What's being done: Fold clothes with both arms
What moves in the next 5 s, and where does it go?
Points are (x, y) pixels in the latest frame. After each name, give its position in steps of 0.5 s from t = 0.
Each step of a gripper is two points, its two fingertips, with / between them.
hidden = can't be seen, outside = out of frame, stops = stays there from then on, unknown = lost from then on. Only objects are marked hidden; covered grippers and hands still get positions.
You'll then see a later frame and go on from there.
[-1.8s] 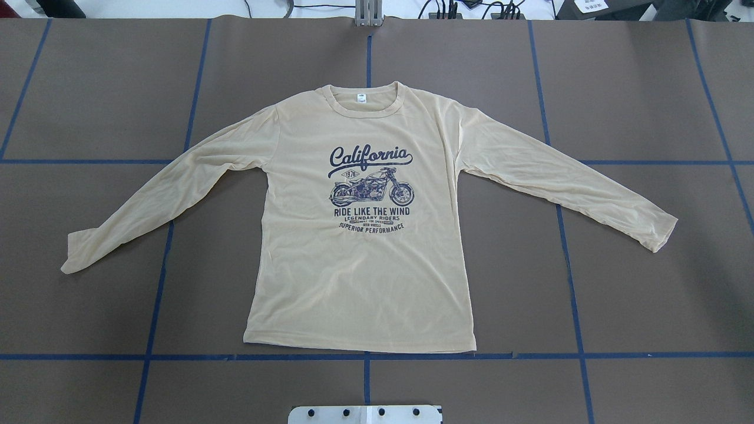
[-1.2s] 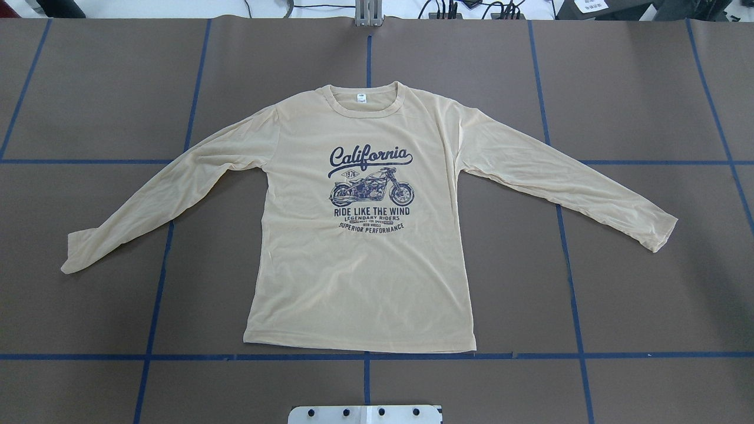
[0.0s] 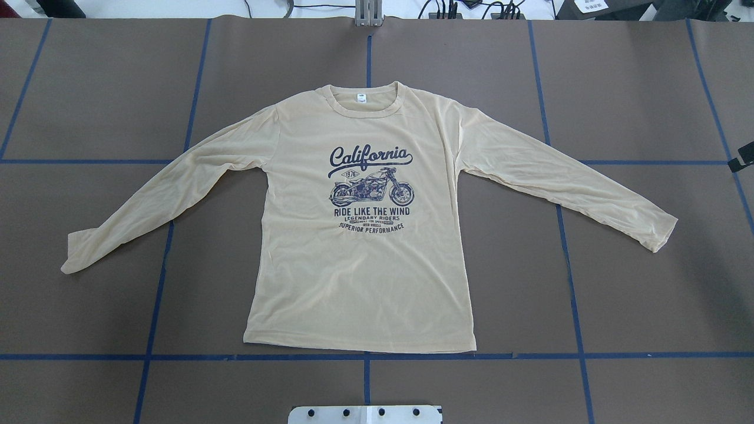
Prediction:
robot's right gripper: (730, 167)/outside (685, 174)/(722, 174) (673, 199)/(709, 201) (669, 216)/(705, 217) (664, 220)/(699, 220) (663, 219)/(693, 219) (669, 220)/(681, 220) (672, 219)/(672, 219) (653, 206)/(653, 206) (582, 162)/(583, 162) (514, 126)/(514, 126)

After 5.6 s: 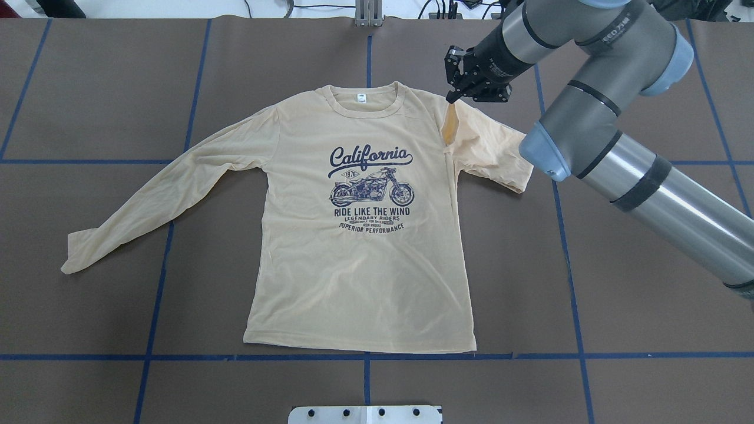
robot's left gripper: outside outside outside outside outside outside outside outside outside (11, 185)/(48, 191) (29, 225)/(63, 233)
robot's right gripper: (448, 98)/(448, 98) (392, 81)/(392, 81) (343, 88)/(344, 88) (308, 98)/(308, 98) (298, 112)/(298, 112) (282, 110)/(282, 110) (274, 113)/(275, 114) (257, 103)/(297, 122) (345, 109)/(386, 133) (430, 109)/(468, 134) (448, 108)/(486, 132)

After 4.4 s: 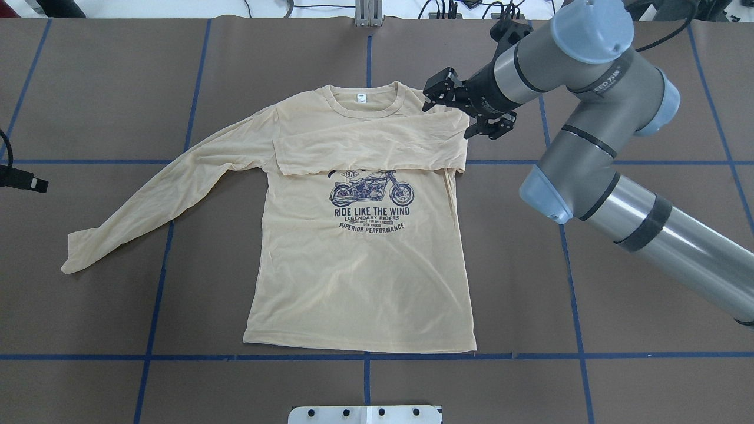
cream long-sleeve shirt: (338, 217) (338, 217) (338, 217) (338, 217) (338, 217) (339, 217) (343, 217) (348, 217) (353, 218) stops
robot's left gripper: (6, 181)/(43, 187) (27, 220)/(62, 227) (48, 251)/(75, 258) (57, 260)/(80, 267) (65, 263)/(75, 266) (72, 261)/(72, 261) (142, 216)/(143, 216) (228, 153)/(228, 153) (278, 118)/(279, 117) (327, 92)/(327, 92) (373, 90)/(373, 90)
robot's right gripper: (423, 109)/(461, 133) (446, 109)/(484, 133) (455, 106)/(492, 130) (458, 108)/(495, 132) (461, 109)/(498, 133) stops

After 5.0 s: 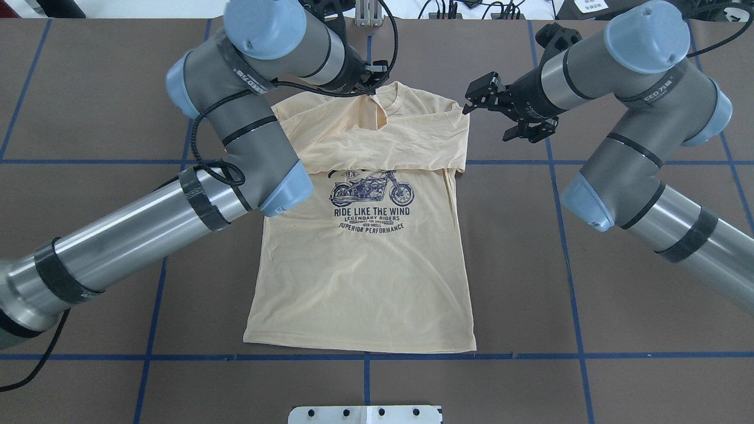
robot's left gripper: (373, 90)/(373, 90) (399, 96)/(399, 96) (424, 107)/(425, 107) (439, 109)/(440, 109) (439, 105)/(440, 105) (424, 104)/(452, 101) (392, 118)/(433, 114) (330, 150)/(372, 147) (279, 193)/(325, 191) (266, 204)/(313, 203) (264, 203)/(311, 201)
robot's right gripper: (466, 111)/(503, 135) (468, 108)/(504, 133) (478, 102)/(514, 127) (482, 100)/(518, 126) (483, 100)/(519, 125) (499, 94)/(534, 120) (522, 116)/(558, 143) (506, 188)/(543, 215) (473, 275)/(508, 304) (451, 329)/(484, 358) (447, 324)/(476, 350)

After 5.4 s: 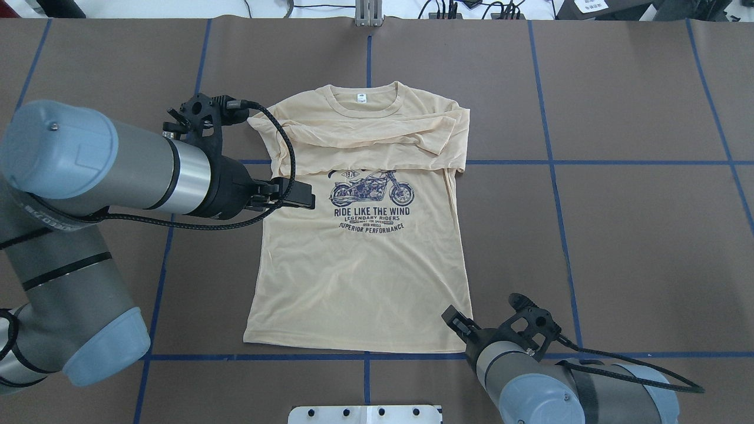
robot's left gripper: (265, 203)/(312, 202) (266, 204)/(312, 202) (266, 205)/(312, 203) (266, 205)/(312, 203) (264, 206)/(311, 203) (261, 229)/(307, 218) (259, 300)/(303, 285) (245, 343)/(280, 332) (242, 350)/(271, 342) (240, 342)/(268, 334) (239, 337)/(266, 329)
robot's right gripper: (454, 315)/(483, 340) (453, 322)/(483, 347) (453, 327)/(482, 350) (460, 332)/(473, 344) (468, 337)/(468, 338) stops

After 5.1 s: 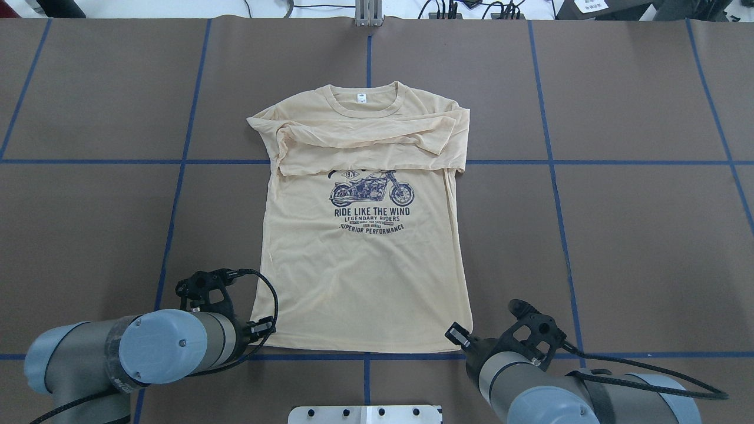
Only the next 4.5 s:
cream long-sleeve shirt: (362, 220) (362, 220) (362, 220) (363, 225) (363, 218) (363, 211) (363, 203) (363, 191) (364, 178) (363, 172)
robot's left gripper: (239, 337)/(266, 329) (244, 336)/(265, 330) (256, 332)/(257, 332) (256, 337)/(257, 337) (252, 352)/(253, 352) (254, 325)/(255, 325) (240, 248)/(241, 248) (237, 216)/(238, 215) (241, 173)/(241, 172) (250, 143)/(251, 142)
robot's right gripper: (465, 336)/(465, 337) (464, 337)/(465, 337) (464, 337)/(465, 338) (466, 338)/(466, 339) (471, 355)/(472, 356) (472, 333)/(473, 334) (478, 260)/(479, 261) (503, 200)/(504, 201) (491, 155)/(492, 156) (475, 139)/(476, 140)

